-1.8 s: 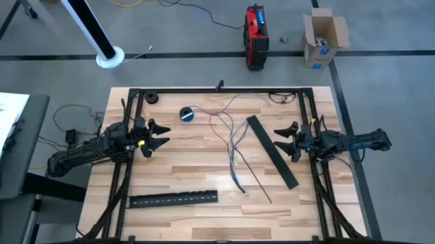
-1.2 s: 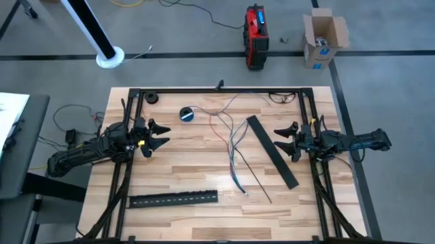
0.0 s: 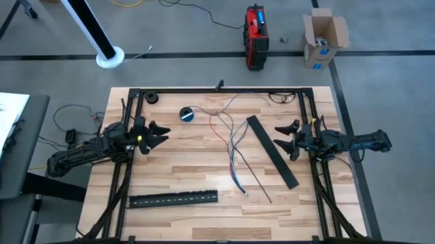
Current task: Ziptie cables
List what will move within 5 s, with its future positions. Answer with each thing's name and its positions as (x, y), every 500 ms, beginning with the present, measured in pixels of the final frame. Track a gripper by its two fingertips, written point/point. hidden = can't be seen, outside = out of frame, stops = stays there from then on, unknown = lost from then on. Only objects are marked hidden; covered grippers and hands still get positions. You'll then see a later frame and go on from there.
left gripper: (171, 129)/(169, 137) (171, 125)/(170, 127) (170, 120)/(170, 122) (167, 114)/(169, 116) (167, 112)/(169, 115) (169, 115)/(170, 117) (156, 100)/(158, 103) (165, 96)/(169, 101) (187, 107)/(189, 110) (190, 114)/(192, 118) (188, 120)/(190, 125)
right gripper: (275, 128)/(273, 140) (275, 125)/(274, 133) (298, 110)/(298, 117) (303, 99)/(304, 104) (302, 96)/(303, 99) (301, 96)/(301, 99) (280, 110)/(273, 121) (266, 119)/(266, 127) (250, 132)/(253, 140) (246, 137)/(249, 145) (245, 141)/(247, 148)

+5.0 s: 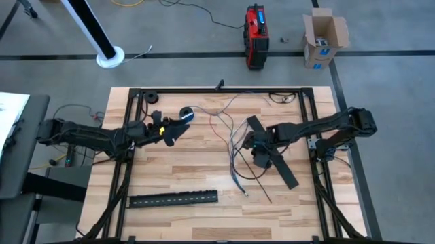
right gripper: (245, 141)/(247, 148) (235, 148)/(239, 155) (236, 146)/(239, 152) (237, 147)/(238, 152) (239, 147)/(237, 151) stops

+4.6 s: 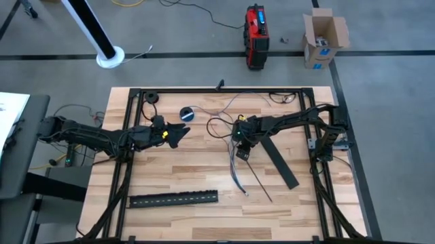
black zip tie: (255, 174) (255, 172) (259, 167) (255, 151) (248, 139) (241, 126) (238, 119) (239, 115) stops
left gripper: (186, 124)/(191, 128) (186, 124)/(191, 128) (186, 125)/(190, 128) (186, 124)/(190, 127) (192, 126)/(195, 134) (217, 128)/(220, 142) (230, 131)/(226, 139) (237, 135)/(231, 140) (243, 138)/(237, 142) (242, 136)/(237, 139) (243, 135)/(239, 138)
right gripper: (237, 148)/(236, 150) (236, 148)/(235, 149) (235, 146)/(233, 148) (237, 135)/(236, 136) (234, 112)/(234, 113) (229, 96)/(229, 98) (228, 88)/(228, 89) (231, 80)/(231, 81) (235, 73)/(235, 74) (236, 74)/(236, 76) (231, 77)/(231, 78)

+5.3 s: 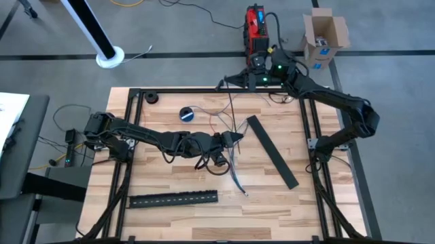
black zip tie: (233, 115) (233, 114) (232, 113) (232, 114) (230, 104) (228, 97) (227, 94) (225, 95) (223, 95) stops
left gripper: (244, 136)/(241, 138) (244, 137)/(242, 139) (244, 139)/(243, 140) (242, 139)/(241, 140) (240, 114)/(240, 116) (235, 101)/(236, 102) (234, 98)/(234, 100) (230, 97)/(231, 98) (227, 96)/(227, 97) (226, 95)/(226, 96) (226, 92)/(226, 94)

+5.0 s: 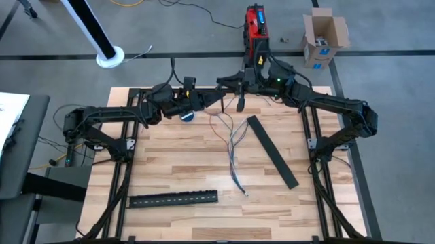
black zip tie: (222, 97) (221, 96) (221, 96) (221, 97) (220, 97) (220, 97) (220, 98) (218, 100) (217, 104) (217, 107) (218, 111)
left gripper: (226, 92)/(226, 94) (224, 91)/(224, 93) (224, 92)/(224, 94) (224, 92)/(224, 94) (223, 92)/(223, 94) (224, 93)/(224, 94) (224, 93)/(224, 95) (222, 94)/(222, 95) (220, 96)/(220, 97) stops
right gripper: (217, 80)/(217, 81) (217, 79)/(217, 80) (217, 79)/(217, 81) (216, 81)/(216, 82) (216, 82)/(216, 83) (216, 81)/(216, 82) (215, 83)/(215, 84) (216, 87)/(217, 90) (216, 91)/(218, 95) (215, 94)/(217, 96) (214, 94)/(216, 97)

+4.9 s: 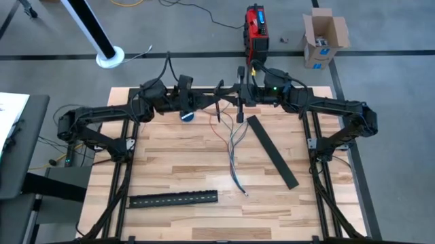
black zip tie: (217, 107) (219, 127) (217, 110) (217, 113) (216, 111) stops
left gripper: (221, 98)/(221, 99) (219, 102)/(220, 105) (197, 100)/(198, 106) (207, 113)/(207, 121) (210, 115)/(208, 123) (210, 116)/(207, 121) (212, 124)/(211, 125) (215, 126)/(214, 127) (217, 128)/(216, 129) (219, 125)/(218, 127) (218, 124)/(217, 126)
right gripper: (214, 94)/(217, 96) (213, 96)/(214, 98) (213, 91)/(213, 93) (214, 88)/(214, 89) stops

